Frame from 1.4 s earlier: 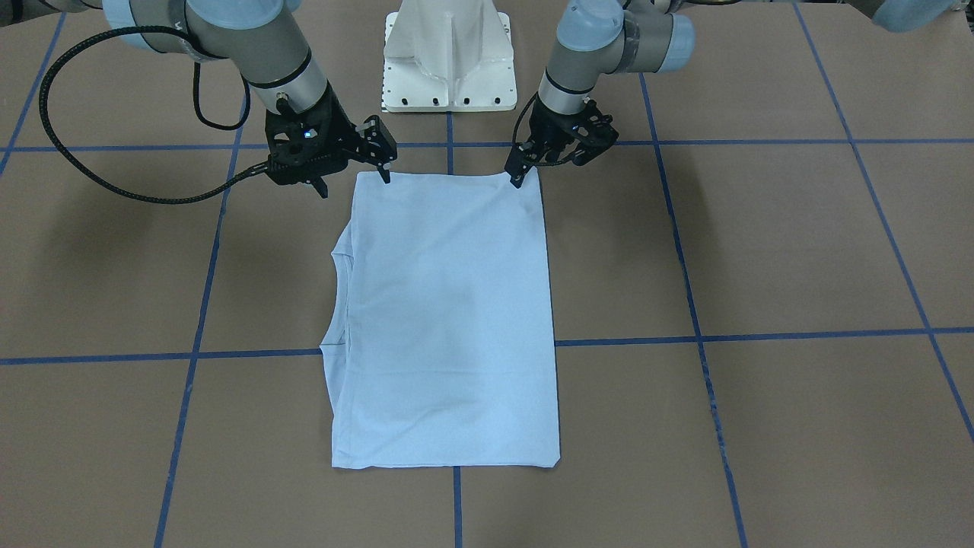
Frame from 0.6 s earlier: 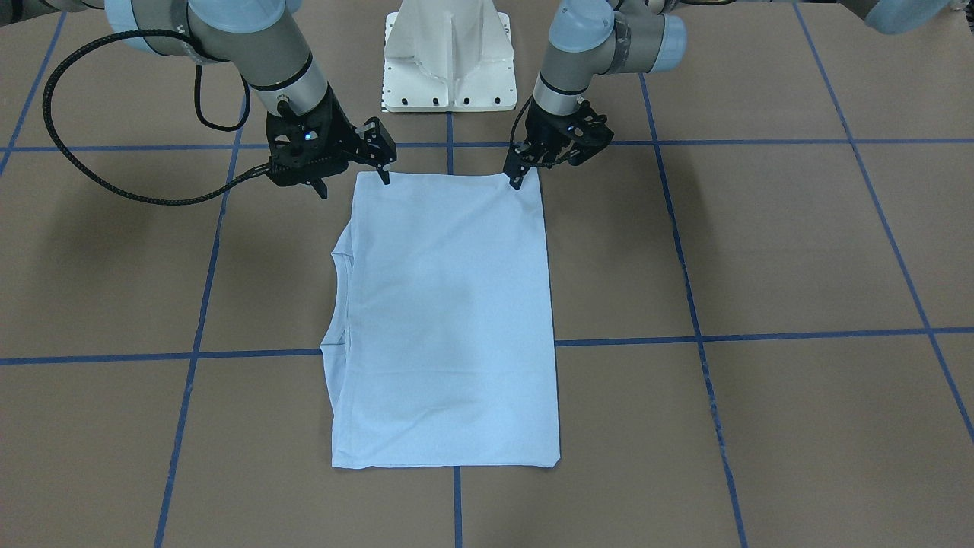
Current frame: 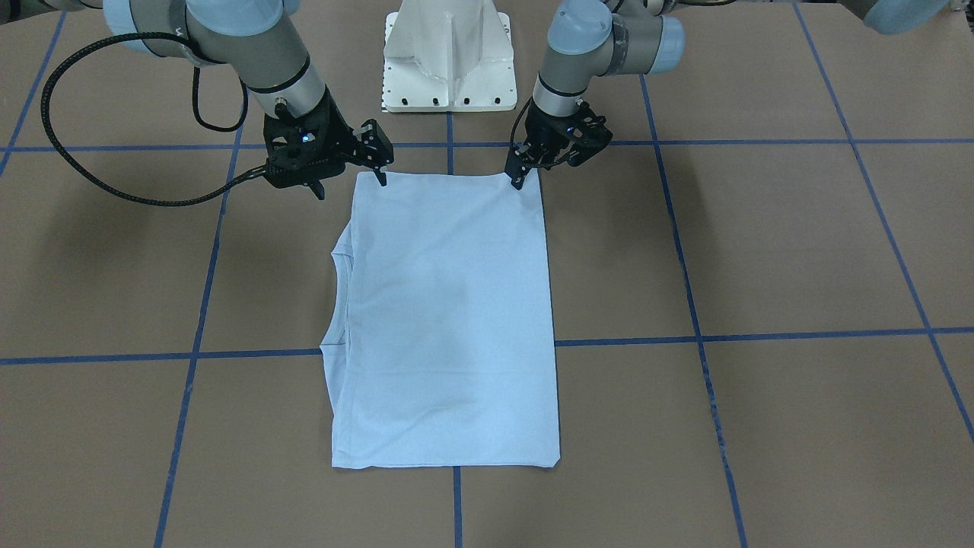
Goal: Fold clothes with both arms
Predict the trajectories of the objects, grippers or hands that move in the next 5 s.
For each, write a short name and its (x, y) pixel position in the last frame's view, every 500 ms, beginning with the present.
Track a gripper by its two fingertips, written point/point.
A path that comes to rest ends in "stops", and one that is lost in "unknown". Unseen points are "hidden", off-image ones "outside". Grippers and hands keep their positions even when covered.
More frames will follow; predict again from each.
light blue shirt: (443, 323) (443, 321) (444, 319) (445, 317) (446, 313) (446, 312) (446, 312) (446, 312) (446, 312) (446, 312) (448, 300)
robot's left gripper: (543, 169)/(516, 187) (539, 171)/(518, 185) (525, 176)/(524, 177) (519, 154)/(518, 154) (515, 149)/(515, 150) stops
robot's right gripper: (382, 183)/(325, 196) (381, 183)/(325, 196) (381, 183)/(324, 195) (388, 181)/(334, 184) (397, 171)/(350, 164) (391, 173)/(346, 164) (391, 172)/(348, 162) (390, 178)/(347, 167) (385, 186)/(342, 174) (390, 185)/(354, 175) (378, 185)/(376, 184)

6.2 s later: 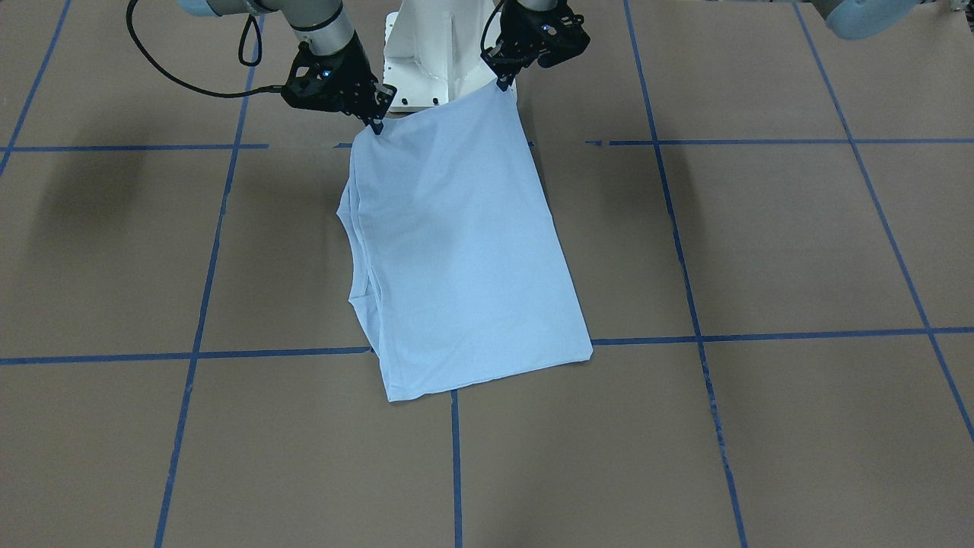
light blue shirt: (460, 248) (465, 261) (470, 273) (472, 288) (472, 303) stops
robot's left gripper: (503, 89)/(502, 89) (509, 90)/(509, 90) (537, 142)/(536, 143) (551, 222)/(551, 223) (599, 318)/(590, 323) (648, 339)/(603, 360) (768, 340)/(708, 348) outside outside outside outside
robot's right gripper: (379, 132)/(376, 132) (387, 126)/(385, 126) (398, 199)/(395, 198) (421, 292)/(418, 291) (415, 357)/(402, 353) (414, 384)/(364, 370) (318, 403)/(253, 403) (6, 393)/outside outside outside outside

